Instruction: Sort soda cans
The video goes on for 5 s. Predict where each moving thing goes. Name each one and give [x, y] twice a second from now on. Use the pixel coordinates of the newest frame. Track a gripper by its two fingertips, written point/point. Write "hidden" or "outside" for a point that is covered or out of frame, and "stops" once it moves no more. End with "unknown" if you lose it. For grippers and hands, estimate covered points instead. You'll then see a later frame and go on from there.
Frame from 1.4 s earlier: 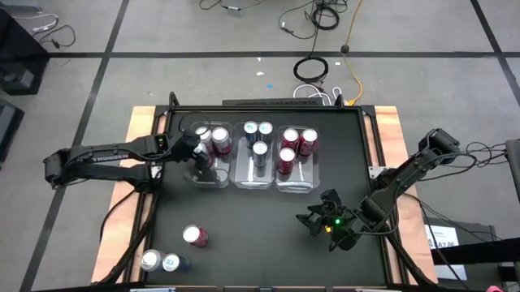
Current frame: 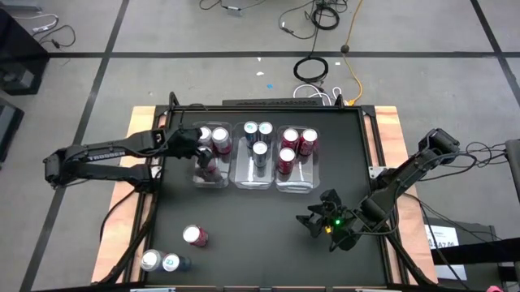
dark red soda can: [196, 236] [196, 236] [196, 236] [196, 236] [196, 236] [196, 236] hidden hidden hidden [211, 224] [245, 201]
robot's left gripper: [202, 145]/[215, 155] [198, 146]/[211, 156] [194, 157]/[206, 168] [199, 187]/[210, 197] [200, 211]/[213, 222] [196, 219]/[213, 232] [192, 220]/[209, 234] [190, 223]/[207, 238] [184, 228]/[200, 243] [190, 233]/[202, 244] [218, 218]/[230, 229]
robot's right gripper: [297, 217]/[307, 208] [296, 218]/[307, 209] [296, 218]/[307, 208] [298, 224]/[307, 211] [300, 230]/[308, 216] [301, 232]/[309, 217] [302, 234]/[310, 219] [302, 234]/[310, 219] [302, 234]/[310, 219] [302, 234]/[310, 219] [308, 242]/[314, 226]

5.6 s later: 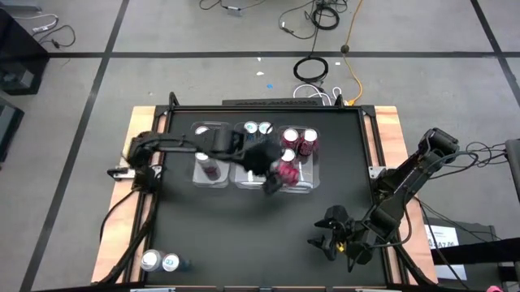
dark red soda can: [285, 173] [290, 172] [296, 170] [297, 180] [292, 191] [283, 203] [278, 210] stops
robot's left gripper: [273, 167]/[282, 182] [289, 158]/[295, 173] [287, 162]/[293, 177] [287, 168]/[292, 184] [285, 187]/[288, 205] [276, 195]/[282, 211] [271, 200]/[278, 216] [274, 198]/[283, 218] [274, 203]/[283, 221] [263, 181]/[269, 203] [241, 165]/[239, 191]
robot's right gripper: [308, 241]/[315, 226] [306, 235]/[314, 222] [306, 235]/[314, 222] [307, 233]/[316, 220] [308, 234]/[317, 221] [310, 239]/[318, 225] [312, 241]/[319, 227] [312, 241]/[319, 227] [312, 241]/[319, 226] [309, 238]/[316, 223] [292, 226]/[298, 206]

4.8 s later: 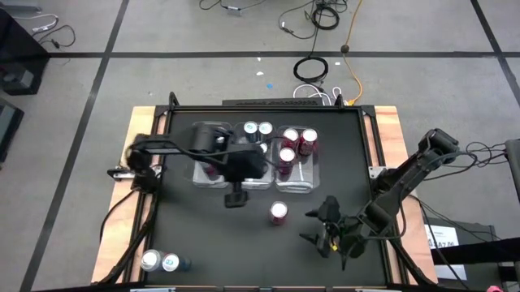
dark red soda can: [279, 213] [279, 213] [279, 213] [279, 213] [279, 213] [278, 213] [277, 212] [292, 193] [302, 174] [302, 168] [303, 165]
robot's left gripper: [250, 176]/[249, 200] [222, 161]/[221, 186] [197, 165]/[196, 187] [190, 165]/[185, 188] stops
robot's right gripper: [300, 235]/[306, 216] [288, 218]/[295, 198] [274, 221]/[281, 200] [270, 217]/[279, 199] [277, 218]/[286, 201] [275, 214]/[283, 201] [274, 220]/[282, 207] [284, 194]/[295, 183] [303, 173]/[317, 166] [299, 170]/[313, 164] [298, 162]/[312, 156]

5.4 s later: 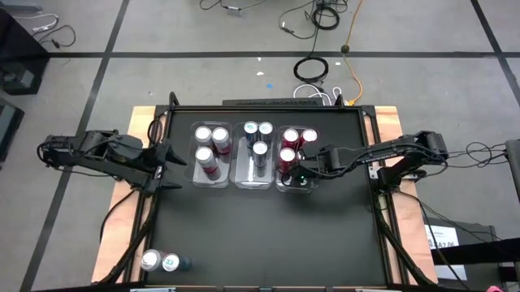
robot's left gripper: [188, 166]/[183, 188] [188, 166]/[183, 188] [189, 166]/[184, 188] [191, 162]/[193, 182] [186, 169]/[188, 189] [184, 185]/[189, 206] [183, 206]/[186, 227] [173, 224]/[183, 241] [174, 237]/[184, 257] [175, 245]/[186, 265] [168, 250]/[178, 271]
robot's right gripper: [297, 163]/[312, 155] [298, 165]/[311, 153] [298, 168]/[311, 158] [275, 184]/[284, 174] [265, 213]/[275, 204] [273, 228]/[282, 214] [278, 239]/[285, 223] [283, 244]/[290, 227] stops

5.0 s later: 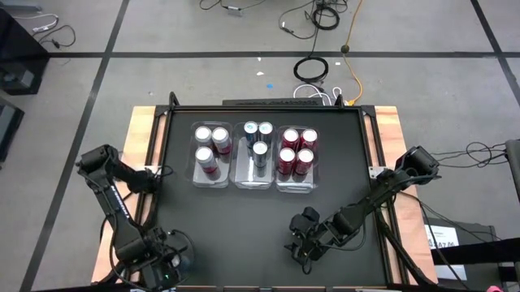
slim dark blue can: [178, 262] [178, 262] [178, 261] [207, 228] [233, 176] [243, 153] [245, 155] [245, 154] [245, 152] stops
robot's left gripper: [168, 250]/[178, 271] [167, 252]/[175, 271] [170, 255]/[176, 269] [201, 227]/[207, 241] [222, 157]/[228, 170] [235, 140]/[239, 152] [243, 138]/[247, 149] [242, 138]/[247, 149] [242, 136]/[248, 149] [236, 129]/[243, 143] [214, 159]/[222, 175]
robot's right gripper: [284, 246]/[290, 229] [284, 246]/[290, 229] [284, 246]/[290, 229] [284, 246]/[290, 228] [280, 238]/[289, 223] [278, 232]/[288, 219] [278, 231]/[288, 219] [278, 232]/[288, 219] [278, 232]/[288, 219] [278, 233]/[288, 219] [279, 237]/[289, 223]

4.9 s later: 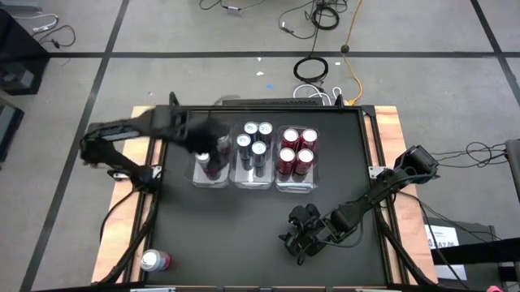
silver and pink can: [155, 260] [155, 260] [155, 260] [155, 260] [155, 260] [155, 260] [155, 260] hidden [158, 261] [174, 256] [196, 221]
robot's left gripper: [219, 144]/[227, 159] [187, 208]/[198, 223] [175, 246]/[187, 257] [175, 243]/[186, 255] [179, 238]/[190, 251] [177, 234]/[191, 249] [163, 243]/[181, 255] [150, 249]/[167, 263] [144, 257]/[160, 273] [145, 261]/[157, 274] [191, 222]/[201, 235]
robot's right gripper: [279, 236]/[288, 222] [282, 242]/[290, 228] [283, 244]/[291, 229] stops

